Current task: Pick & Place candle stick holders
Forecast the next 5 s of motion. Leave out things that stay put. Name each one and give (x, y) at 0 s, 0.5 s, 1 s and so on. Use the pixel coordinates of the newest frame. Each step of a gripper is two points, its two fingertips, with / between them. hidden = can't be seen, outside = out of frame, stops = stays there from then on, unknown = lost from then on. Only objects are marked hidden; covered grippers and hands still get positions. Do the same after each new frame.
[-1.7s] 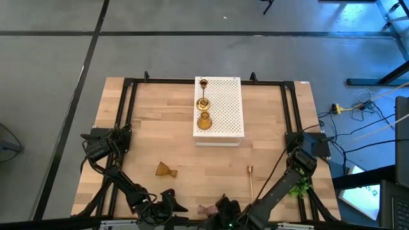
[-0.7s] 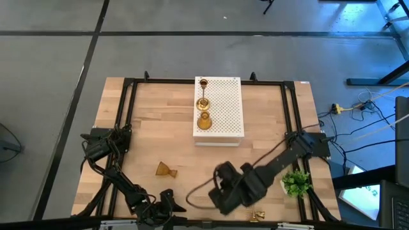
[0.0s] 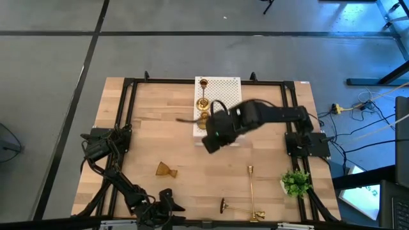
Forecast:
pink glass candle holder: hidden (224, 125) hidden hidden hidden hidden hidden hidden hidden hidden (249, 107)
robot's left gripper: (185, 211)/(185, 218) (183, 210)/(183, 218) (182, 210)/(183, 217) (185, 207)/(185, 214) (185, 207)/(186, 215) (185, 208)/(186, 215) (184, 208)/(184, 215) (184, 208)/(184, 215) (182, 208)/(183, 215) (192, 200)/(194, 207) (203, 189)/(205, 196)
robot's right gripper: (218, 141)/(219, 141) (224, 131)/(225, 130) (245, 131)/(246, 130) (252, 134)/(252, 133) (240, 131)/(241, 131) (233, 131)/(234, 130) (232, 127)/(233, 126) (232, 128)/(233, 127) (233, 133)/(234, 132) (245, 123)/(246, 122) (254, 107)/(255, 106)

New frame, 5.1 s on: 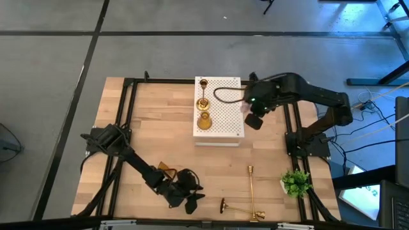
robot's right gripper: (252, 111)/(252, 111) (243, 125)/(243, 124) (243, 125)/(243, 124) (241, 125)/(241, 124) (240, 131)/(240, 130) (238, 131)/(238, 130) (236, 131)/(236, 129) (236, 125)/(235, 123) stops

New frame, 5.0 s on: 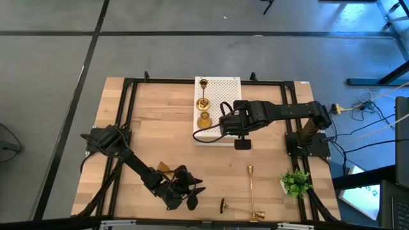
robot's right gripper: (236, 127)/(236, 125) (236, 128)/(236, 126) (236, 128)/(236, 126) (236, 128)/(236, 126) (237, 129)/(237, 127) (236, 130)/(237, 124) (232, 130)/(232, 122) (228, 130)/(228, 123) (223, 130)/(223, 123) (219, 132)/(219, 124) (218, 128)/(218, 120)

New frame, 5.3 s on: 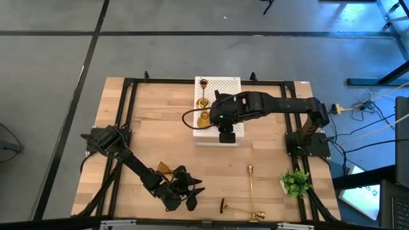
robot's left gripper: (202, 182)/(205, 188) (202, 182)/(205, 188) (202, 182)/(204, 188) (202, 182)/(204, 188) (202, 182)/(204, 188) (202, 183)/(204, 189) (202, 184)/(204, 191) (207, 183)/(208, 191) (207, 185)/(208, 192) (206, 190)/(206, 197) (202, 194)/(203, 202)
robot's right gripper: (216, 126)/(217, 118) (216, 126)/(216, 118) (217, 127)/(217, 119) (219, 127)/(219, 120) (217, 125)/(217, 117) (217, 133)/(217, 123) (231, 171)/(229, 161) (252, 190)/(253, 181) (258, 198)/(262, 190) (254, 203)/(259, 197) (250, 202)/(256, 197)

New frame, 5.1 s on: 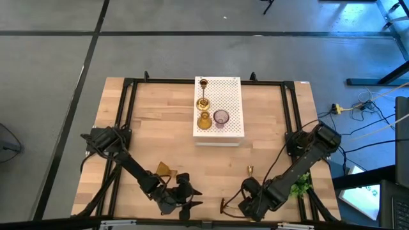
tall gold candlestick: (252, 194) (251, 190) (249, 186) (246, 179) (242, 172) (235, 176) (227, 176) (214, 170) (222, 129) (227, 95) (228, 74)
medium gold candlestick: (243, 210) (247, 208) (251, 206) (253, 203) (252, 201) (252, 201) (253, 202) (253, 204) (253, 204) (252, 201) (252, 200)
robot's left gripper: (202, 195)/(202, 202) (201, 196)/(201, 203) (201, 195)/(202, 203) (201, 195)/(202, 203) (201, 196)/(201, 203) (198, 195)/(199, 203) (195, 196)/(197, 204) (189, 198)/(191, 206) (190, 196)/(192, 204) (191, 195)/(193, 202) (192, 180)/(195, 187)
robot's right gripper: (249, 202)/(255, 198) (250, 202)/(255, 199) (254, 200)/(254, 199) (244, 176)/(244, 176) (245, 149)/(245, 148) (245, 149)/(245, 148) (218, 206)/(218, 205) (210, 194)/(210, 194) (212, 134)/(212, 133) (220, 99)/(219, 98) (222, 75)/(222, 74)

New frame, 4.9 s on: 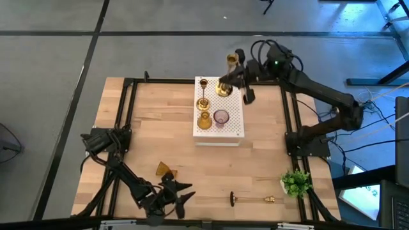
tall gold candlestick: (228, 75) (229, 72) (226, 75) (225, 82) (224, 85) (225, 84) (225, 84) (225, 85) (225, 85) (223, 87) (221, 88)
robot's left gripper: (193, 185)/(195, 192) (179, 159)/(183, 165) (175, 154)/(179, 160) (167, 143)/(171, 149) (166, 134)/(168, 137) (167, 127)/(168, 129) (181, 137)/(181, 138) (212, 158)/(212, 158) (193, 145)/(193, 145) (184, 143)/(184, 143) (184, 143)/(184, 143)
robot's right gripper: (219, 80)/(219, 79) (222, 74)/(222, 74) (217, 81)/(217, 80) (219, 83)/(219, 82) (217, 90)/(217, 89) (217, 88)/(217, 88) (218, 88)/(218, 87) (218, 91)/(218, 90) (220, 88)/(220, 87) (217, 87)/(217, 86) (215, 92)/(215, 91)

